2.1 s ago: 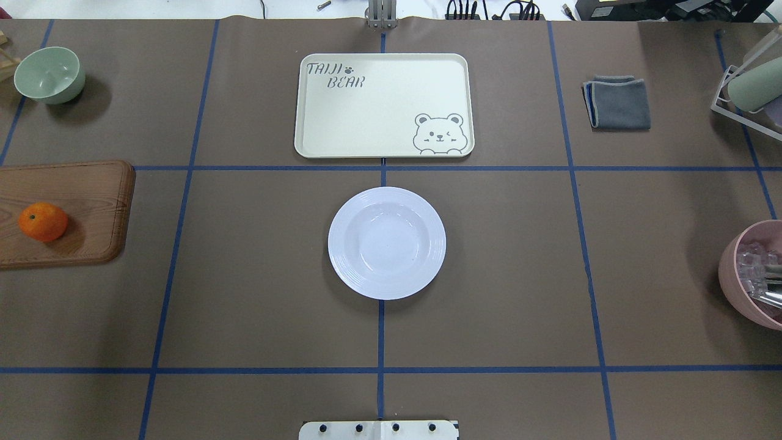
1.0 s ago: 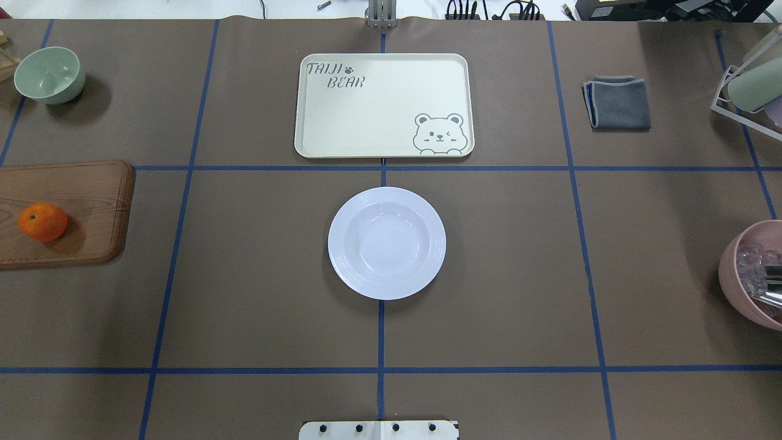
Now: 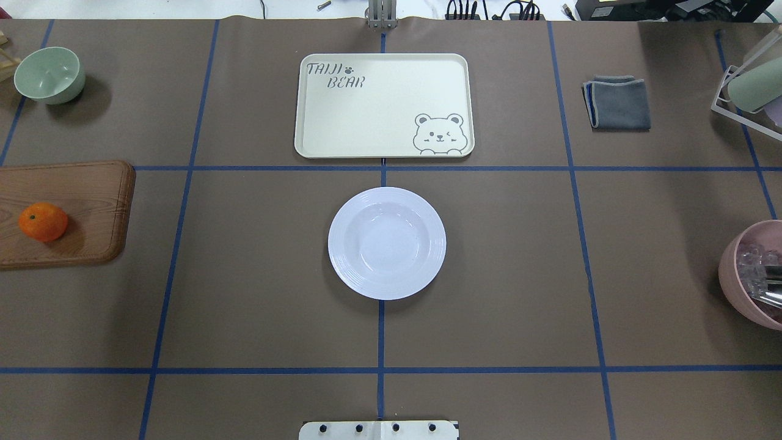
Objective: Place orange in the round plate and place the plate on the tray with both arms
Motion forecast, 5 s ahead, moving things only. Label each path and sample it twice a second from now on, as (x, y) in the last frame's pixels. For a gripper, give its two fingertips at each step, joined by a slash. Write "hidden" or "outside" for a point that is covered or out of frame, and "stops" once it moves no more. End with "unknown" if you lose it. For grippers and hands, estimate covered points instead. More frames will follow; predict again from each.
orange: (43, 222) (43, 222) (43, 222) (43, 222) (47, 222) (65, 208) (153, 164) (282, 183) (362, 214) (384, 228) (387, 235)
robot's left gripper: outside outside/(19, 147) (22, 200)/(61, 207) (33, 212)/(72, 220) (47, 216)/(82, 224) (66, 205)/(94, 213) (143, 162)/(176, 164) (268, 180)/(306, 177) (354, 214)/(390, 208) (371, 235)/(405, 230) (367, 237)/(411, 232)
robot's right gripper: outside (679, 113)/(728, 116) (638, 133)/(687, 139) (637, 134)/(686, 139) (637, 134)/(686, 139) (635, 134)/(684, 139) (609, 145)/(655, 150) (568, 153)/(609, 171) (548, 172)/(581, 197) (523, 196)/(553, 220) (511, 208)/(541, 231)

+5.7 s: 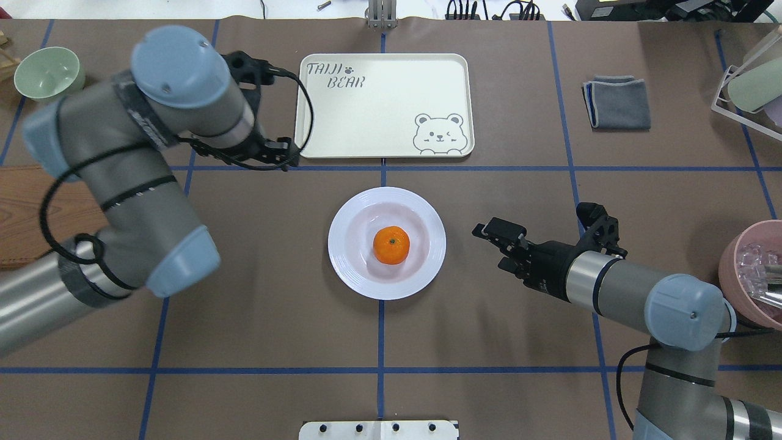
orange: (391, 244) (391, 244) (391, 244) (391, 244) (390, 244) (387, 242) (385, 238) (383, 230) (382, 223) (380, 213) (372, 184)
white round plate: (387, 242) (387, 242) (387, 242) (387, 242) (387, 242) (383, 239) (381, 236) (380, 230) (379, 225) (379, 219) (377, 199)
robot's left gripper: (241, 160)/(290, 166) (61, 97)/(111, 115) outside outside outside stops
robot's right gripper: (476, 229)/(501, 259) (455, 242)/(476, 275) (446, 255)/(467, 285) (428, 258)/(447, 287) (413, 258)/(426, 279) (414, 261)/(421, 274) (414, 260)/(423, 276) (412, 259)/(419, 272) (410, 255)/(414, 261) (410, 236)/(412, 239) (409, 216)/(410, 218)

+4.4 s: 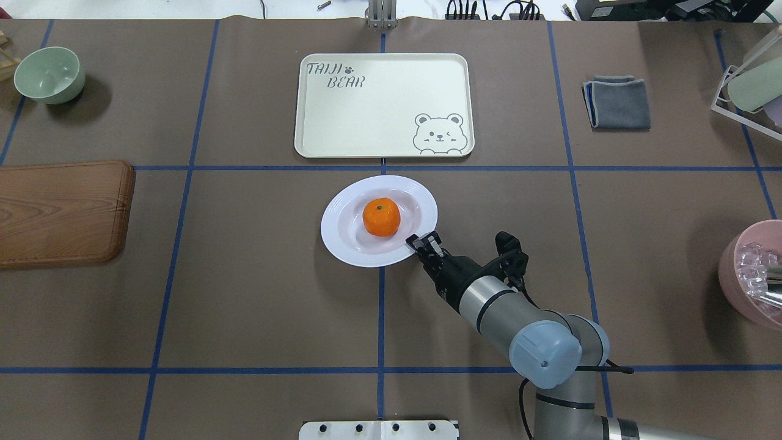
orange: (381, 216) (372, 190) (370, 147) (372, 108) (374, 69) (373, 65) (377, 73) stops
white round plate: (379, 220) (378, 206) (374, 164) (373, 122) (372, 80) (370, 75) (371, 82) stops
robot's right gripper: (411, 239)/(412, 242) (410, 221)/(410, 223) (408, 169)/(408, 171) (391, 119)/(391, 121) (385, 94)/(386, 96) (385, 90)/(388, 101) (390, 108)/(410, 139) (442, 131)/(483, 144) (521, 121)/(572, 114) (659, 101)/(709, 83) outside

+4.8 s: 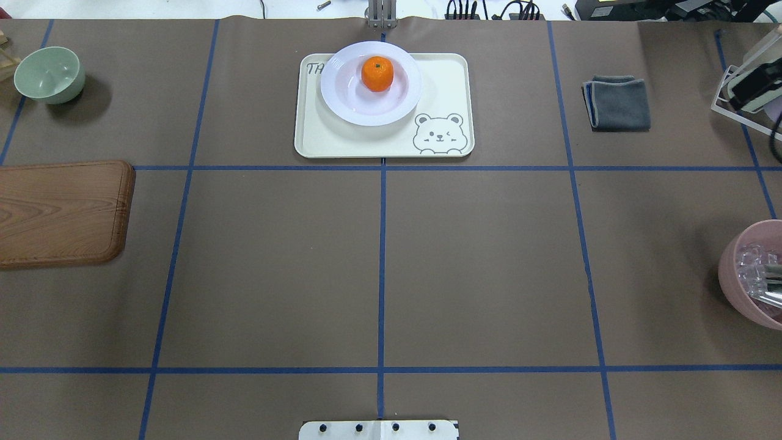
robot's right gripper: (777, 113)/outside outside outside outside stops

